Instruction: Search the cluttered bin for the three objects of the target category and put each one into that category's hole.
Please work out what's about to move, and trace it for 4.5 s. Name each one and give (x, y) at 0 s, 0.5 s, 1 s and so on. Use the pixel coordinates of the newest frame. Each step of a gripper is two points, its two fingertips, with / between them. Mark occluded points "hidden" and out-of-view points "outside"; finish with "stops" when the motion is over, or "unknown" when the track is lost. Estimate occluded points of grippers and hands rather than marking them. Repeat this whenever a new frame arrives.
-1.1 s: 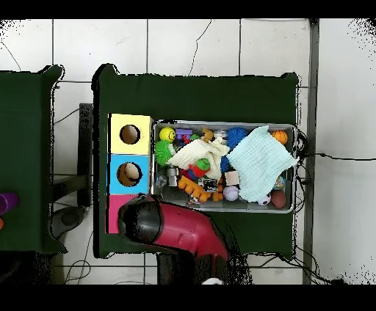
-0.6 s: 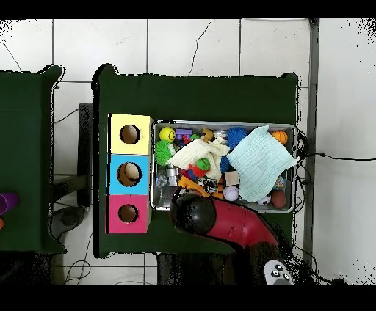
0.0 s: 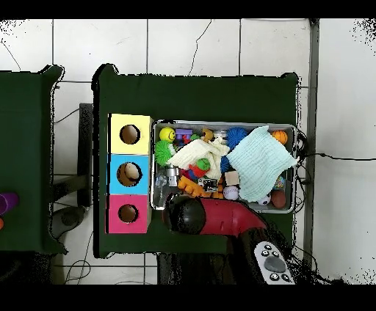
gripper: (180, 198)/(191, 200) (174, 202)/(185, 203) (173, 202)/(184, 203) (175, 199)/(185, 199) (175, 198)/(186, 199) (174, 201)/(185, 202) (171, 194)/(183, 195) (173, 184)/(185, 186) (173, 172)/(185, 174) (172, 158)/(184, 160)

